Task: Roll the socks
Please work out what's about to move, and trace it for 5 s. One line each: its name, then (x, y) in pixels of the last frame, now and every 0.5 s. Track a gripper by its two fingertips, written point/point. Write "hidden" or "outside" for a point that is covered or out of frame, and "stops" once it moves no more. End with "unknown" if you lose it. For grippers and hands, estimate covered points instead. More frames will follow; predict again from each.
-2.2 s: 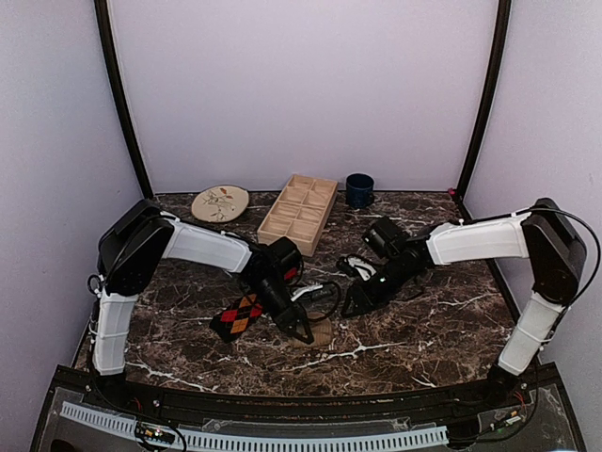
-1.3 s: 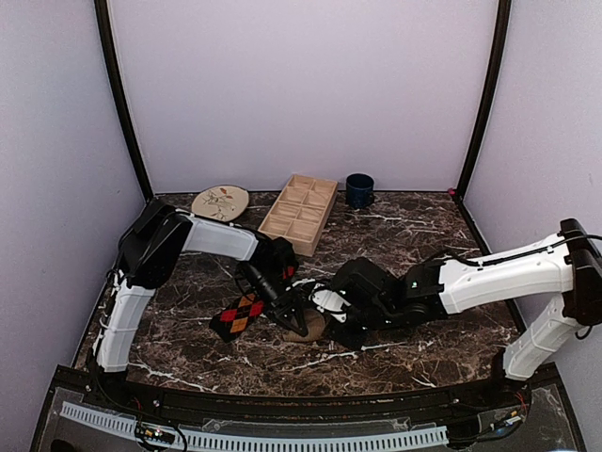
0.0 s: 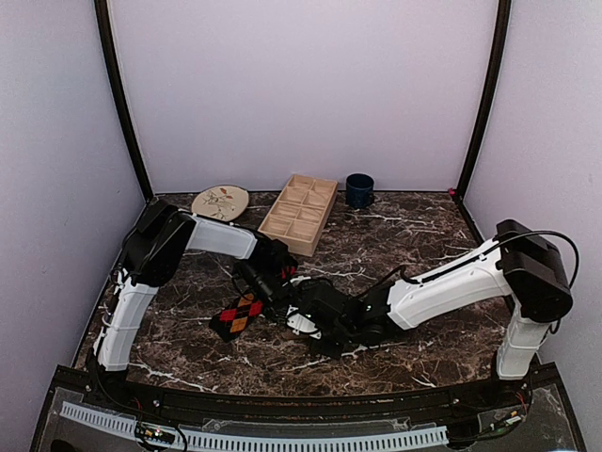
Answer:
brown sock: hidden (305, 330) (305, 330) (305, 330) (302, 333) (297, 337) (292, 342) (289, 347) stops
left gripper: (300, 332)/(306, 330) (298, 331)/(305, 328) (297, 325)/(305, 322) (297, 312)/(305, 307) (288, 304)/(295, 297) (272, 300)/(279, 291) (264, 311)/(270, 302) (271, 320)/(275, 312) (276, 341)/(282, 329) (282, 355)/(287, 343) (288, 358)/(294, 343)
right gripper: (312, 350)/(337, 358) (314, 348)/(337, 355) (312, 345)/(336, 353) (314, 345)/(338, 354) (312, 347)/(332, 353) (307, 349)/(321, 352) (300, 353)/(309, 354) (295, 357)/(302, 358) (291, 356)/(298, 356) (289, 353)/(296, 354) (291, 350)/(298, 351)

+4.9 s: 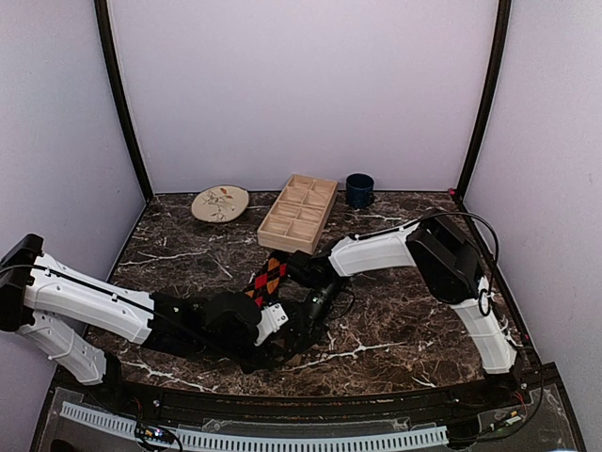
brown sock: (288, 349) (288, 349) hidden hidden hidden hidden hidden hidden hidden hidden (309, 352)
left gripper: (289, 357)/(294, 343) (287, 361)/(293, 347) (290, 360)/(293, 348) (292, 361)/(294, 349) (294, 362)/(296, 351) (297, 364)/(298, 352) (299, 364)/(301, 353) (310, 364)/(312, 351) (311, 363)/(315, 350) (307, 361)/(315, 351) (304, 362)/(312, 353)
right gripper: (291, 350)/(298, 351) (292, 350)/(300, 351) (294, 349)/(302, 350) (294, 349)/(302, 350) (294, 349)/(301, 350) (293, 350)/(301, 351) (293, 351)/(301, 352) (300, 350)/(308, 351) (310, 347)/(319, 349) (320, 343)/(332, 346) (323, 340)/(338, 345)

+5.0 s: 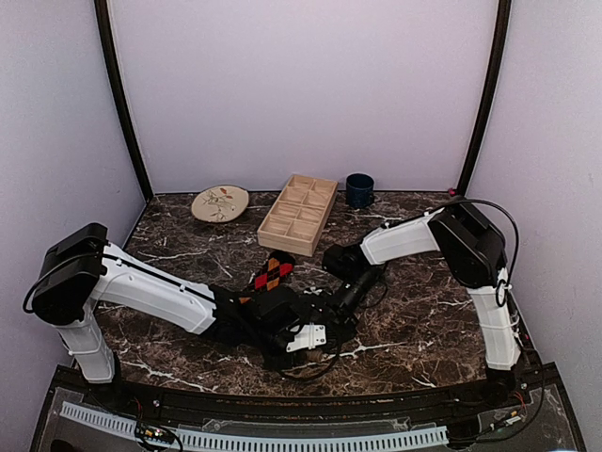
brown sock: (309, 352) (311, 353) (315, 355) (318, 356) hidden (306, 330) (303, 301) (288, 228) (276, 199) (276, 201) (284, 215)
left gripper: (304, 362)/(312, 353) (306, 363)/(314, 355) (310, 365)/(318, 359) (314, 368)/(322, 363) (311, 354)/(317, 350) (305, 334)/(311, 330) (301, 301)/(307, 296) (285, 230)/(290, 223) (273, 203)/(276, 195) (272, 208)/(277, 199) (282, 224)/(288, 217)
right gripper: (324, 340)/(339, 345) (326, 333)/(346, 341) (321, 319)/(345, 327) (316, 305)/(345, 313) (326, 293)/(352, 297) (334, 287)/(359, 293) (337, 287)/(364, 290) (343, 284)/(369, 287) (348, 279)/(374, 282) stops

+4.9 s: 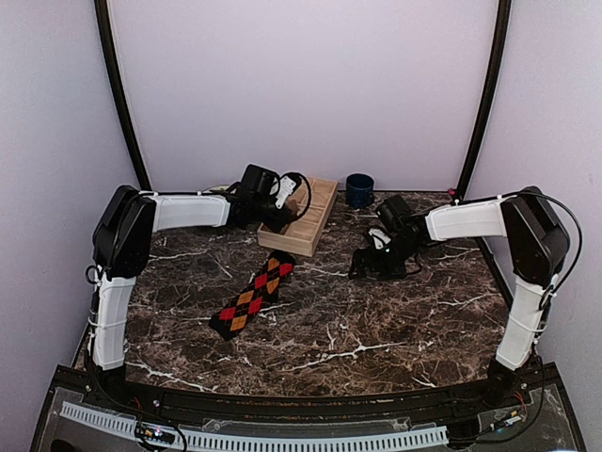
brown sock: (286, 214) (274, 220) hidden hidden hidden hidden hidden hidden hidden (278, 240) (278, 240)
wooden compartment tray: (298, 214) (298, 214) (298, 214) (298, 214) (298, 214) (298, 215) (299, 221) (301, 227) stops
left gripper: (284, 223)/(290, 216) (273, 229)/(279, 221) (276, 238)/(282, 232) (279, 243)/(285, 237) (279, 239)/(286, 234) (278, 237)/(285, 233) (278, 243)/(285, 240) (279, 249)/(286, 246) (279, 250)/(286, 246) (281, 244)/(288, 241) (276, 229)/(283, 226)
right gripper: (349, 276)/(376, 278) (347, 275)/(374, 276) (347, 275)/(374, 276) (346, 275)/(373, 276) (346, 275)/(373, 276) (347, 277)/(374, 276) (348, 277)/(375, 276) (348, 275)/(375, 275) (344, 271)/(371, 270) (341, 267)/(368, 266) (340, 266)/(367, 265)

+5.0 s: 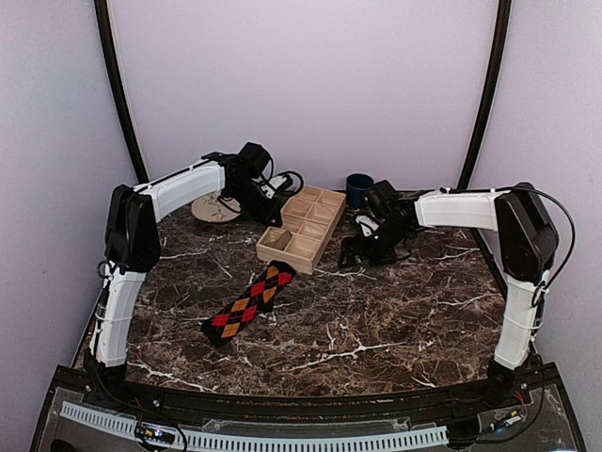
left gripper: (276, 227)/(282, 224) (277, 236)/(283, 233) (278, 236)/(284, 234) (282, 234)/(288, 231) (285, 232)/(291, 229) (289, 230)/(295, 227) (266, 238)/(275, 230) (239, 248)/(251, 233) (201, 247)/(205, 225) (172, 244)/(170, 218) (164, 244)/(161, 218)
right gripper: (340, 266)/(367, 265) (338, 267)/(365, 266) (338, 268)/(365, 266) (337, 268)/(364, 266) (336, 267)/(363, 265) (335, 267)/(362, 265) (337, 234)/(357, 243) (326, 219)/(339, 238) (244, 294)/(262, 311) (194, 340)/(220, 355) (202, 346)/(224, 358)

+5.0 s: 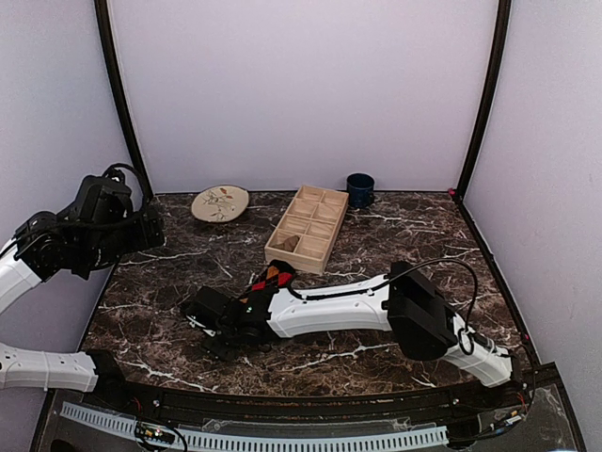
argyle sock: (248, 303) (248, 303) hidden (267, 269) (340, 255) (371, 269) (320, 312) stops
left gripper: (164, 244)/(161, 218) (164, 244)/(161, 218) (166, 238)/(163, 213) (179, 240)/(177, 215) (202, 246)/(202, 222) (211, 250)/(211, 225) (211, 251)/(212, 227) (219, 256)/(222, 233) (242, 279)/(248, 256) (253, 290)/(259, 267) (256, 295)/(263, 273)
right gripper: (203, 347)/(225, 359) (209, 337)/(230, 352) (225, 334)/(233, 339) (266, 239)/(272, 246) (348, 225)/(354, 232) (346, 250)/(354, 252) (279, 325)/(286, 328) (296, 316)/(306, 320) (315, 303)/(327, 307) (312, 303)/(326, 308) (311, 309)/(325, 314)

